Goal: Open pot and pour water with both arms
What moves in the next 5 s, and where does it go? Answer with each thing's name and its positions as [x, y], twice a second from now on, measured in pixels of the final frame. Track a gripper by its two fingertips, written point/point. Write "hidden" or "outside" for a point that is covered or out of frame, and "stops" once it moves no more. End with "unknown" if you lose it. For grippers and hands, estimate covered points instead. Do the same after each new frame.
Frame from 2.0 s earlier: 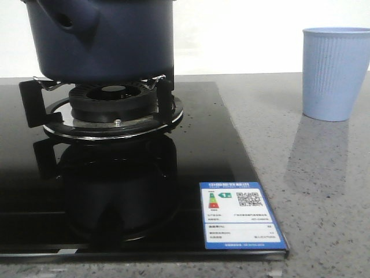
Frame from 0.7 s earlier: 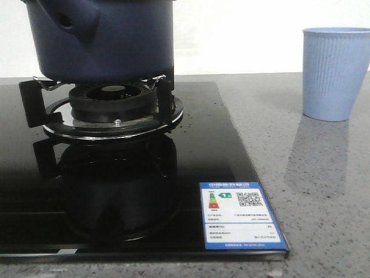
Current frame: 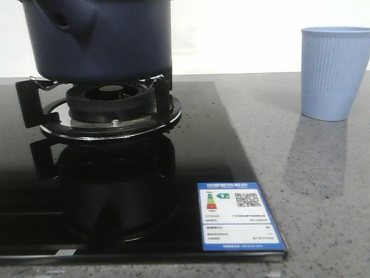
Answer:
right gripper: outside outside outside outside outside outside outside outside [337, 29]/[369, 32] [327, 29]/[364, 32] [308, 45]/[352, 45]

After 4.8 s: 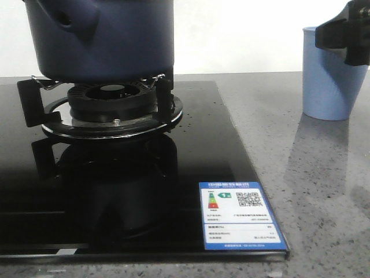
light blue ribbed cup: [335, 73] [335, 73] [318, 36] [305, 7] hidden hidden hidden hidden hidden hidden [327, 2]
right gripper: [317, 38]/[358, 39] [294, 57]/[341, 53] outside outside outside outside outside outside outside outside outside

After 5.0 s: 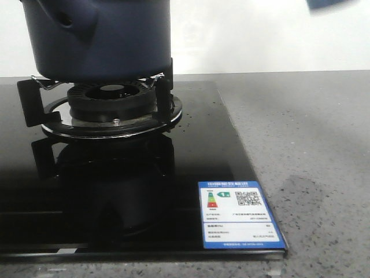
light blue ribbed cup: [327, 2] [340, 61] [337, 67] [334, 73] [332, 76] stops

